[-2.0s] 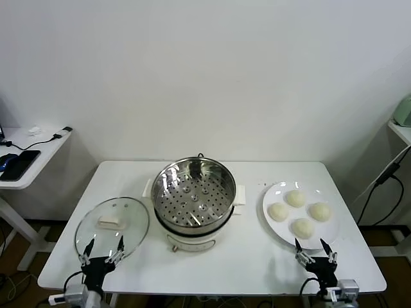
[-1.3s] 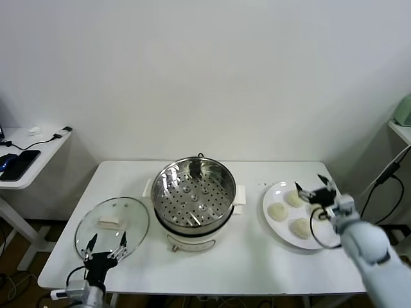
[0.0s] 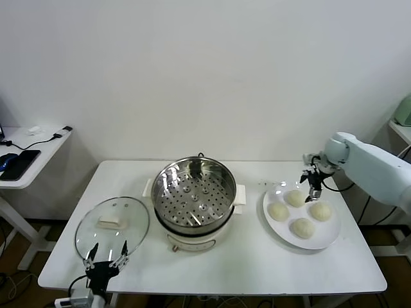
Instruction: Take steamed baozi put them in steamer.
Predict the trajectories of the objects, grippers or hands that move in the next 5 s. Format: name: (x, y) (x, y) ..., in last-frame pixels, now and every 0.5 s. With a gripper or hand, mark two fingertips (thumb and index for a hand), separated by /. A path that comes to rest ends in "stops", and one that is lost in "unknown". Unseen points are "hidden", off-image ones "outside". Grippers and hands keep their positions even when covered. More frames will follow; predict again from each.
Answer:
white baozi: (295, 198) (295, 198) (293, 197) (285, 168) (251, 171) (216, 173) (198, 175) stops
human hand: outside outside outside outside outside (20, 155)/(31, 166) (19, 161)/(31, 167) (17, 164)/(30, 167) stops
robot's left gripper: (96, 243)/(124, 240) (98, 244)/(125, 242) (98, 245)/(126, 242) (100, 241)/(128, 239) (104, 239)/(132, 237) (106, 240)/(133, 238) (106, 240)/(134, 238) (108, 240)/(135, 239) (107, 240)/(135, 239) (106, 238)/(134, 237) (105, 241)/(133, 240)
robot's right gripper: (303, 185)/(307, 204) (298, 190)/(301, 208) (298, 189)/(300, 203) (274, 154)/(279, 168) (215, 165)/(230, 176) (199, 171)/(216, 177) (191, 175)/(206, 180) (188, 173)/(210, 180) (212, 147)/(233, 160) (274, 166)/(287, 187) (284, 192)/(291, 213)

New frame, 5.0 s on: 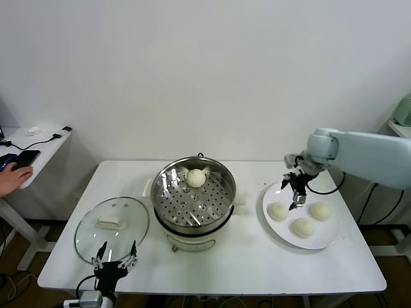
white baozi: (278, 212) (277, 211) (266, 197) (254, 180) (241, 163) (201, 179) (173, 192) stops
human hand: (16, 163)/(31, 167) (16, 164)/(31, 166) (17, 162)/(31, 166) (20, 159)/(32, 166) (22, 157)/(32, 166) (16, 163)/(26, 169) (3, 191)/(13, 194) outside outside outside outside
robot's left gripper: (105, 241)/(133, 240) (106, 243)/(134, 242) (105, 243)/(133, 242) (105, 242)/(134, 240) (109, 236)/(137, 235) (110, 234)/(138, 234) (109, 234)/(138, 234) (109, 235)/(137, 234) (109, 234)/(137, 234) (108, 235)/(136, 234) (106, 237)/(135, 237)
robot's right gripper: (284, 192)/(291, 213) (281, 201)/(285, 222) (280, 206)/(283, 220) (278, 189)/(281, 204) (233, 158)/(235, 174) (187, 176)/(188, 193) (177, 187)/(178, 202) (176, 183)/(176, 205) (212, 162)/(215, 184) (287, 178)/(294, 201) (306, 204)/(312, 227)

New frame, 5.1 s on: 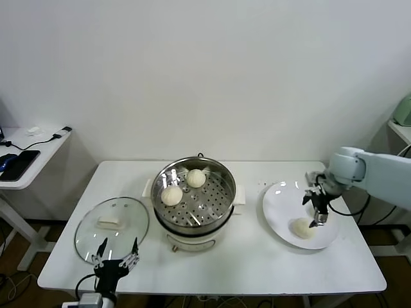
white baozi: (302, 228) (302, 228) (301, 224) (286, 199) (244, 180) (205, 203) (192, 215) stops
robot's left gripper: (106, 238)/(135, 237) (107, 240)/(135, 240) (107, 241)/(135, 241) (106, 240)/(135, 239) (106, 239)/(135, 238) (105, 241)/(134, 240) (104, 241)/(133, 240) (104, 242)/(133, 241) (104, 240)/(134, 240) (103, 241)/(132, 240) (101, 245)/(131, 244)
robot's right gripper: (307, 207)/(313, 230) (305, 217)/(310, 239) (304, 222)/(307, 238) (291, 187)/(297, 203) (229, 172)/(243, 187) (196, 205)/(215, 211) (184, 214)/(203, 218) (181, 209)/(207, 214) (218, 163)/(240, 178) (296, 166)/(309, 187) (319, 192)/(328, 213)

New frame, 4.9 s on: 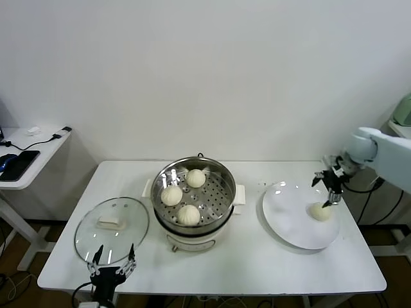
white baozi: (320, 211) (320, 211) (319, 210) (315, 201) (283, 166) (227, 175) (213, 191) stops
robot's left gripper: (101, 245)/(131, 243) (101, 247)/(131, 246) (101, 247)/(131, 246) (100, 247)/(130, 245) (103, 241)/(133, 240) (104, 238)/(134, 237) (103, 238)/(133, 237) (103, 238)/(132, 237) (101, 236)/(131, 234) (94, 223)/(125, 220) (92, 216)/(122, 214)
robot's right gripper: (316, 189)/(326, 210) (320, 200)/(328, 220) (318, 203)/(324, 220) (320, 198)/(324, 212) (284, 162)/(288, 177) (227, 166)/(230, 183) (215, 184)/(217, 199) (214, 186)/(216, 205) (211, 163)/(210, 186) (236, 113)/(223, 134) (283, 127)/(262, 139)

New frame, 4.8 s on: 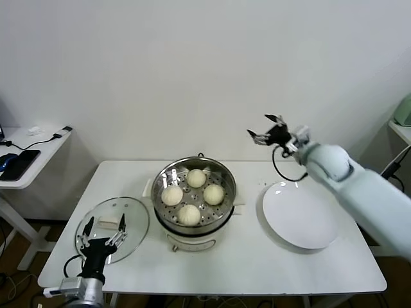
glass lid with white handle: (112, 230) (112, 230) (112, 230) (112, 230) (112, 230) (112, 230) (112, 230) (112, 230) (107, 223) (116, 211) (136, 197)
robot's left gripper: (92, 218)/(122, 215) (91, 216)/(121, 214) (79, 215)/(111, 214) (84, 205)/(109, 216) (98, 215)/(108, 228) (96, 211)/(104, 225) (98, 210)/(105, 221) (101, 215)/(103, 218) (99, 212)/(100, 213) (83, 193)/(85, 195) (97, 169)/(98, 171)
robot's right gripper: (267, 115)/(248, 130) (304, 150)/(281, 157) (315, 199)/(290, 201) (320, 219)/(295, 218) (323, 222)/(298, 220) (323, 225)/(298, 223) (320, 224)/(295, 222) (316, 224)/(291, 223) (316, 224)/(291, 223) (319, 226)/(293, 225) (322, 228)/(296, 227)

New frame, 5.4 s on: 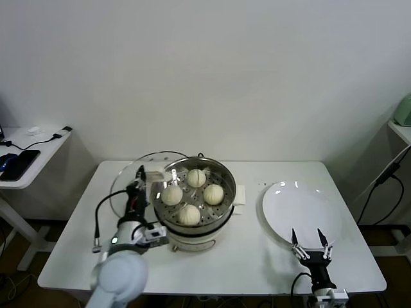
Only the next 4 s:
glass lid with white handle: (152, 186) (183, 186) (195, 190) (194, 192) stops
robot's left gripper: (133, 166)/(135, 168) (171, 165)/(172, 167) (184, 168)/(184, 170) (184, 171)/(185, 173) (184, 173)/(184, 175) (184, 172)/(186, 182) (179, 165)/(192, 184) (122, 170)/(151, 179) (97, 198)/(125, 199)

